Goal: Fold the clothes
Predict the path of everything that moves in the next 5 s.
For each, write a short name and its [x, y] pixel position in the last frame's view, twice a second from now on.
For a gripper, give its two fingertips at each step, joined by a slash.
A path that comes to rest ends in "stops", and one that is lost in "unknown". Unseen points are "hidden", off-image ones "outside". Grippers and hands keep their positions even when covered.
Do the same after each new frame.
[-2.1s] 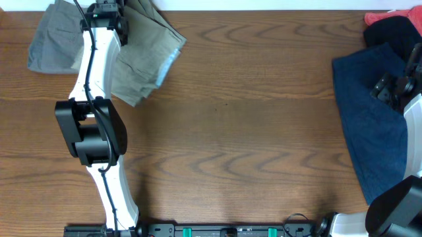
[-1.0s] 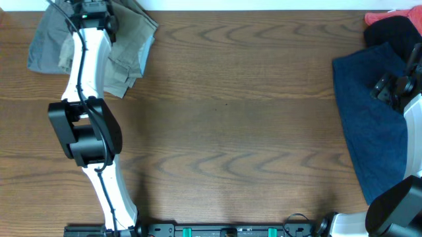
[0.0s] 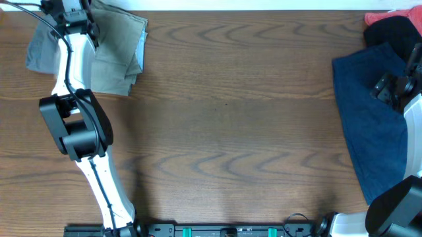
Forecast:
robot's left gripper: [62, 34]/[65, 31] [48, 47]/[68, 36] [91, 44]/[93, 44] [82, 59]/[84, 58] [80, 71]/[86, 68] [74, 73]/[86, 67] [74, 78]/[94, 63] [83, 113]/[110, 96] [110, 176]/[140, 157] [113, 181]/[140, 158] [122, 150]/[152, 140]

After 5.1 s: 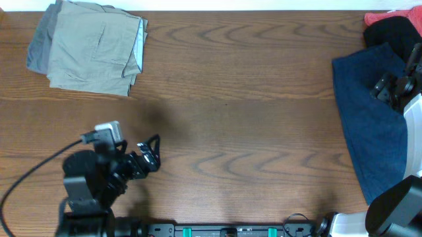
robot's left gripper: [128, 142]/[158, 137] [132, 143]/[162, 141] [125, 135]/[155, 134] [117, 135]/[149, 132] stops
robot's right gripper: [387, 91]/[421, 111] [386, 91]/[421, 111] [386, 91]/[421, 111] [386, 91]/[421, 111] [386, 91]/[421, 111] [386, 91]/[421, 111] [383, 91]/[417, 111] [354, 99]/[396, 116] [346, 123]/[389, 134] [302, 134]/[337, 130] [300, 132]/[334, 128]

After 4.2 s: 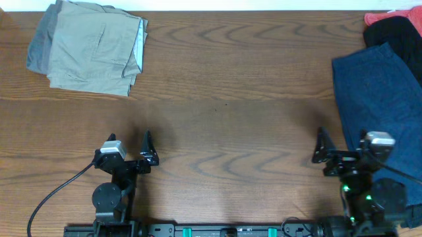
robot's right gripper: [320, 126]/[359, 129] [301, 133]/[336, 129] [299, 133]/[332, 131] [303, 132]/[336, 131] stops

